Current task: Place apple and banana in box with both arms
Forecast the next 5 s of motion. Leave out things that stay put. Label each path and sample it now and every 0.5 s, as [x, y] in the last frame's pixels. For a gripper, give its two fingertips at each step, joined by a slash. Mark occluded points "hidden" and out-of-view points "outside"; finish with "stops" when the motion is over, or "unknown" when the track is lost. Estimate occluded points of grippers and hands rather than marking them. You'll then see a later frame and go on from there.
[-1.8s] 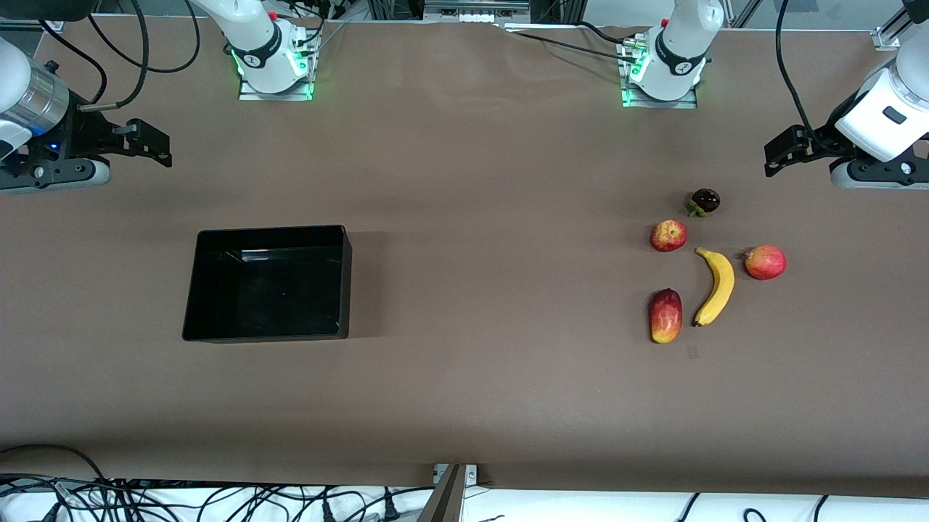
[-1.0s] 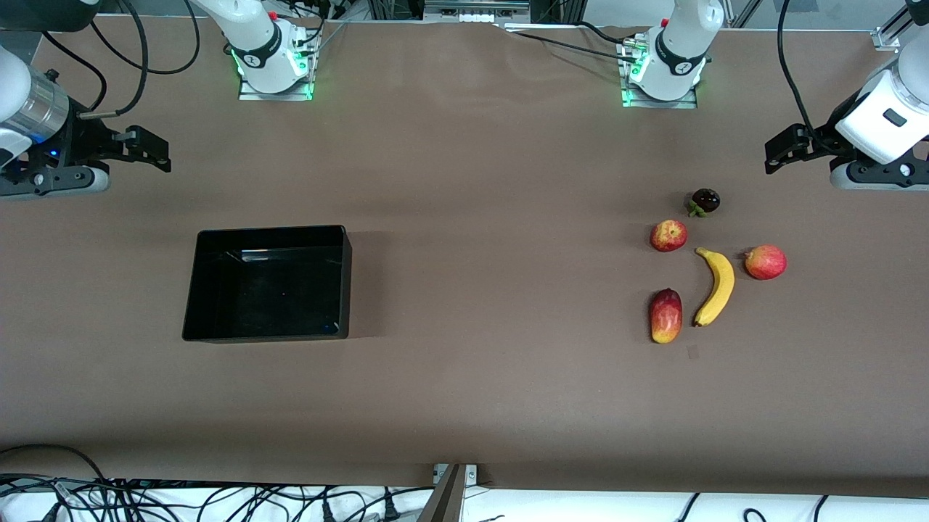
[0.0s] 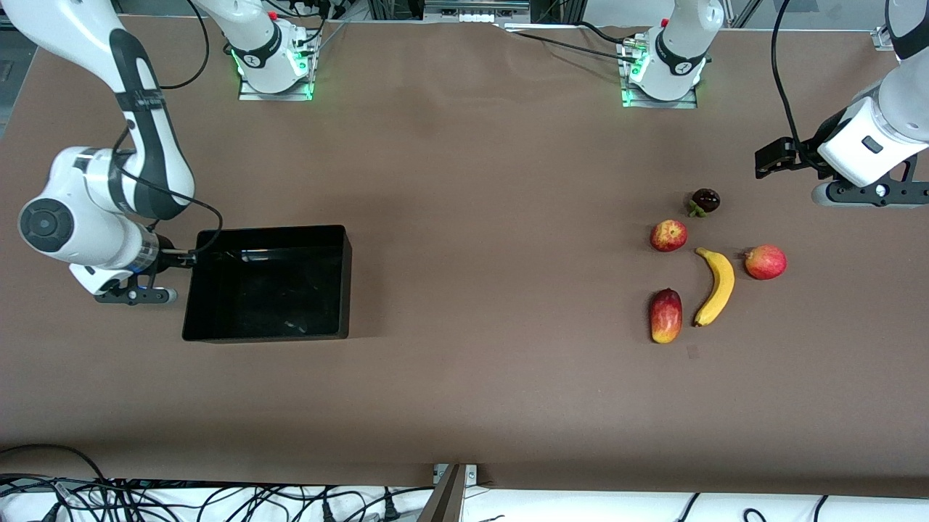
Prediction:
black box: [267, 283] [267, 283] [298, 289] [359, 282] [471, 257] [539, 250] [553, 256] stops
red apple: [669, 235] [669, 235] [669, 235] [669, 235] [669, 235] [669, 235] [669, 235] [669, 235] [669, 235] [658, 235] [628, 231]
robot's left gripper: [759, 173]/[816, 174] [759, 173]/[815, 174] [759, 174]/[815, 174] [759, 174]/[815, 175] [759, 175]/[816, 176] [752, 173]/[807, 173] [707, 216]/[753, 217] [667, 231]/[706, 234] [654, 239]/[687, 242] [660, 246]/[687, 248] [616, 237]/[645, 238]
robot's right gripper: [165, 263]/[207, 264] [196, 270]/[218, 271] [214, 280]/[217, 280] [275, 277]/[278, 276] [399, 242]/[401, 242] [468, 236]/[470, 236] [477, 244]/[479, 244] [440, 259]/[469, 261] [327, 257]/[376, 265] [189, 200]/[241, 204] [127, 169]/[179, 171]

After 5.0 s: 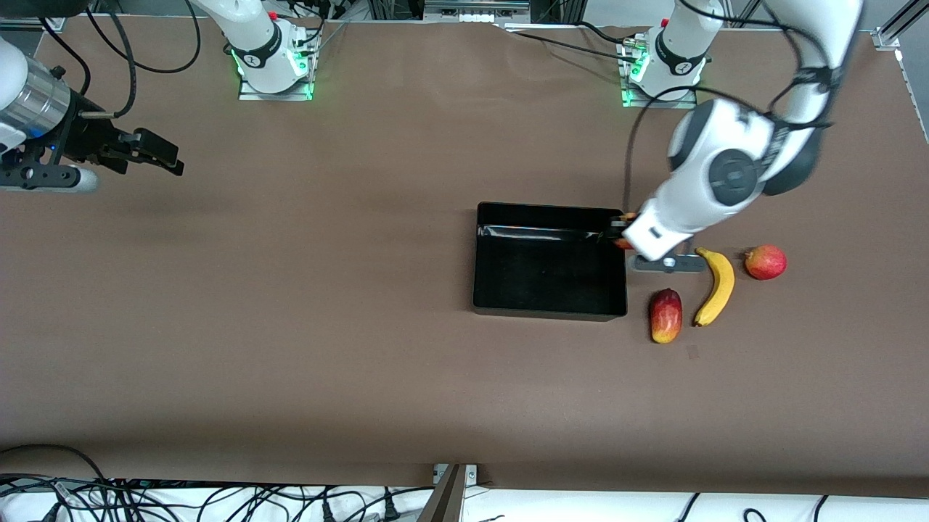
red apple: [629, 231] [595, 235] [574, 238] [575, 239] [575, 239] [575, 239] [575, 239] hidden hidden hidden [575, 239]
yellow banana: [717, 286] [717, 286] [717, 286] [717, 286] [717, 286] [717, 287] [679, 268] [555, 252] [534, 254] [531, 259] [529, 265]
robot's left gripper: [617, 237]/[647, 238] [567, 244]/[593, 244] [564, 248]/[601, 246] [691, 259]/[736, 269] [711, 294]/[744, 313] [712, 302]/[724, 310] [673, 282]/[688, 289] [550, 264]/[565, 267] [526, 266]/[543, 270] [540, 276]/[581, 282] [657, 232]/[714, 230]
robot's right gripper: [128, 169]/[179, 171] [120, 168]/[174, 170] [111, 176]/[166, 178] [108, 182]/[164, 184] stops

